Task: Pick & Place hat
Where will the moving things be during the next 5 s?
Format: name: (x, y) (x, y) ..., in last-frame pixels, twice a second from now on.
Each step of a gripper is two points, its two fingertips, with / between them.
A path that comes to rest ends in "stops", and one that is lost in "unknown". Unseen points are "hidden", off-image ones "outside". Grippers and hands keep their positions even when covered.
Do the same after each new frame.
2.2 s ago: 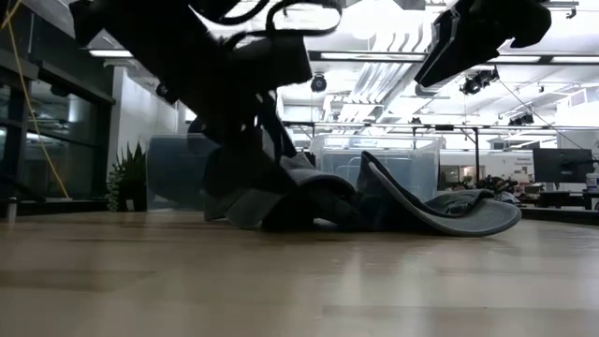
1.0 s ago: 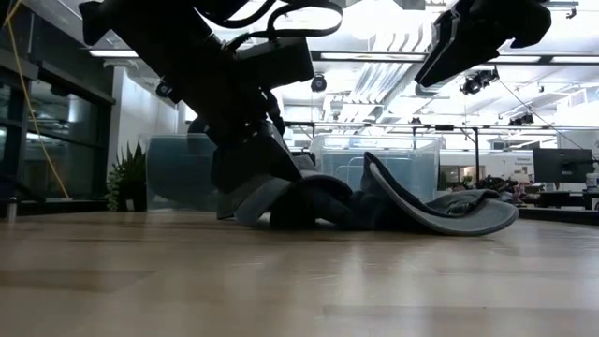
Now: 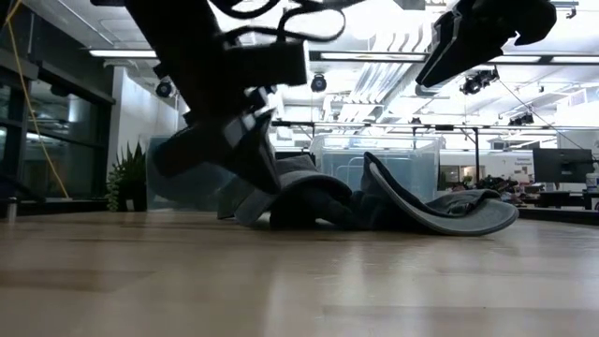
dark gray baseball cap: (283, 193) (283, 193) (284, 193) (285, 192) (285, 192) (285, 192) (290, 191) (288, 191) (288, 190) (288, 189) (294, 186)
robot's left gripper: (278, 191)/(277, 192) (280, 173)/(271, 206) (292, 156)/(294, 190) (293, 173)/(298, 210) (301, 137)/(305, 173) (293, 136)/(294, 172) (267, 149)/(267, 185) (273, 150)/(277, 185) (277, 146)/(285, 179) (281, 154)/(287, 176) (283, 165)/(284, 167)

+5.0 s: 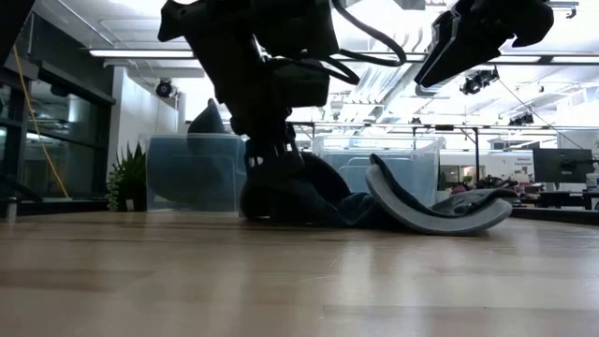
dark gray baseball cap: (294, 186) (295, 172) (298, 140) (299, 118) (309, 101) (311, 92) (308, 77) (314, 66) (321, 60) (326, 58) (332, 59)
gray cap with curved brim: (436, 202) (451, 204) stops
robot's left gripper: (283, 165)/(284, 167) (286, 132)/(286, 133) (288, 91)/(288, 92) (291, 68)/(291, 68) (300, 50)/(300, 50) (302, 36)/(302, 37) (298, 30)/(298, 31) outside outside outside outside
robot's right gripper: (425, 85)/(418, 82) (426, 85)/(419, 83) (426, 85)/(419, 83) (422, 84)/(416, 79) (401, 60)/(396, 56) (392, 64)/(389, 54) (397, 78)/(385, 54) (390, 78)/(379, 51) (379, 75)/(370, 48) (364, 52)/(360, 26) (366, 45)/(366, 34)

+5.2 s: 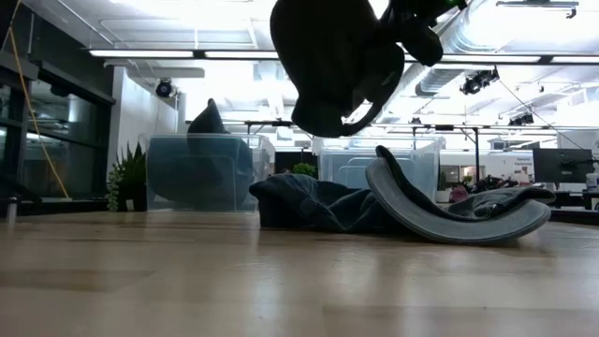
dark gray baseball cap: (335, 59) (343, 62) (356, 67) (351, 58) (349, 80) (348, 103) (351, 119) (356, 133) (360, 147) (365, 164) (365, 166)
robot's right gripper: (365, 40)/(365, 38) (367, 39)/(367, 39) (373, 44)/(373, 43) (374, 32)/(375, 32) (374, 49)/(375, 49) (368, 91)/(369, 91) (374, 123)/(375, 123) (387, 142)/(387, 142) (388, 138)/(388, 137) (385, 140)/(390, 135) (386, 123)/(394, 116)

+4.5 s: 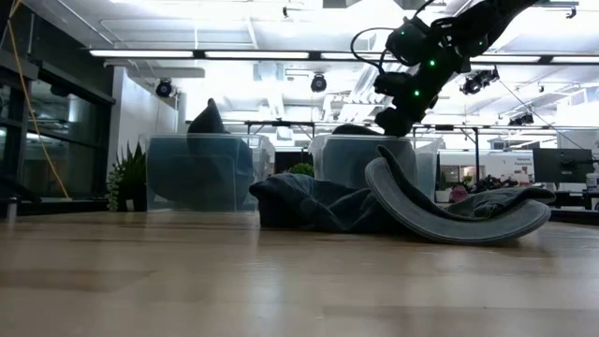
robot's left gripper: outside outside outside outside/(260, 7) (236, 25)/(247, 35) (225, 41)/(236, 50) (227, 58)/(237, 56) (230, 74)/(240, 68) (235, 72)/(245, 63) stops
robot's right gripper: (385, 140)/(390, 135) (386, 123)/(394, 116) (392, 89)/(400, 84) (393, 77)/(394, 73) (398, 71)/(388, 67) (395, 111)/(378, 104) (399, 141)/(375, 130) (393, 158)/(369, 146) (385, 163)/(360, 151) (393, 182)/(370, 172) (374, 160)/(372, 159)

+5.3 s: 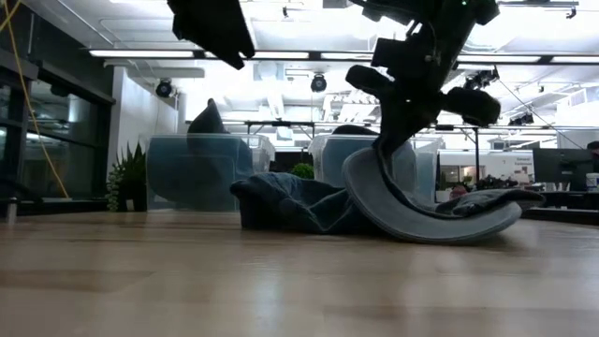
gray cap with curved brim: (433, 199) (418, 170) (407, 124) (398, 69) (384, 37) (377, 32) (376, 36) (363, 35) (346, 33) (338, 33) (339, 39)
robot's left gripper: (242, 68)/(252, 57) (252, 60)/(263, 47) (275, 39)/(289, 25) (287, 19)/(302, 11) (312, 49)/(329, 41) (326, 53)/(343, 43) (336, 46)/(337, 46) (326, 55)/(326, 54) (305, 33)/(306, 33) (298, 22)/(299, 22) (299, 29)/(299, 29)
robot's right gripper: (383, 156)/(382, 156) (399, 128)/(399, 128) (416, 63)/(416, 63) (405, 12)/(405, 12) outside outside outside outside outside outside outside

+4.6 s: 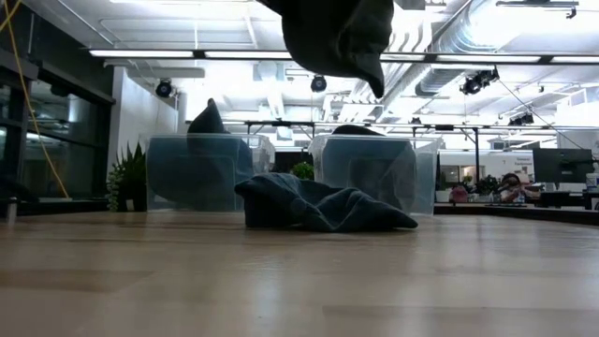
gray cap with curved brim: (339, 33) (339, 40) (340, 45) (345, 50) (356, 64) (357, 78) (352, 80) (359, 99) (365, 119) (362, 143) (367, 162)
robot's left gripper: (299, 24)/(299, 25) (298, 29)/(298, 30) (298, 31)/(298, 31) (291, 27)/(299, 31) (264, 17)/(274, 21) (243, 37)/(254, 43) (228, 84)/(240, 87) (234, 95)/(247, 93) (241, 96)/(255, 91) (247, 94)/(259, 87) (247, 94)/(260, 86)
robot's right gripper: outside (338, 1)/outside (333, 1)/outside (339, 5)/(339, 4) (346, 35)/(346, 35) (349, 48)/(349, 48) (353, 48)/(353, 48) (370, 67)/(370, 67) (377, 87)/(377, 87) (366, 115)/(366, 115) (372, 133)/(373, 133)

